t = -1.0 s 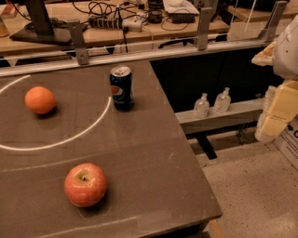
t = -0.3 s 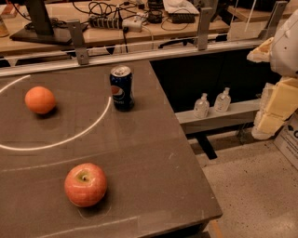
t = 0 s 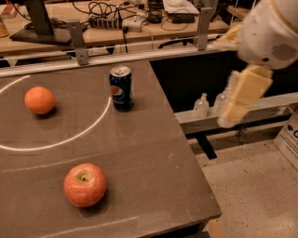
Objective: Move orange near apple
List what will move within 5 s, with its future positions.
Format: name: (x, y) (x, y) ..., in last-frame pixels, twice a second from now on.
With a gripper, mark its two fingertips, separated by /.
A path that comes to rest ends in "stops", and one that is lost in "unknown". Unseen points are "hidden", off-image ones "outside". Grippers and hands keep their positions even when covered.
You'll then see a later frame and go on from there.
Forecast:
orange: (40, 100) (40, 100) (40, 100) (40, 100) (40, 100) (40, 100) (40, 100) (40, 100) (40, 100) (38, 102) (36, 104)
robot gripper: (225, 124)/(214, 46) (165, 119)/(158, 42) (112, 112)/(115, 41) (105, 110)/(108, 41) (95, 99)/(100, 37) (80, 93)/(86, 42) (66, 99)/(76, 52) (59, 109)/(69, 65) (50, 114)/(60, 72) (44, 114)/(51, 80) (39, 114)/(42, 88)

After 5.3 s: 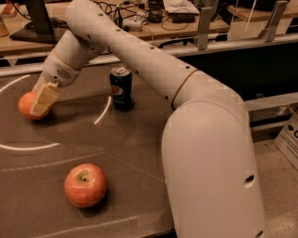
orange: (34, 106) (48, 94) (61, 94) (75, 101) (85, 110) (87, 129) (88, 139) (92, 136) (106, 132) (114, 138) (134, 138)
robot gripper: (35, 113)/(36, 93) (49, 103)/(48, 83) (63, 104)/(60, 83) (78, 111)/(72, 89) (87, 120)/(81, 98) (89, 139)/(83, 116) (90, 150)/(84, 126) (93, 148)/(89, 124) (104, 133)/(101, 100) (115, 114)/(116, 80) (129, 103)/(132, 70)

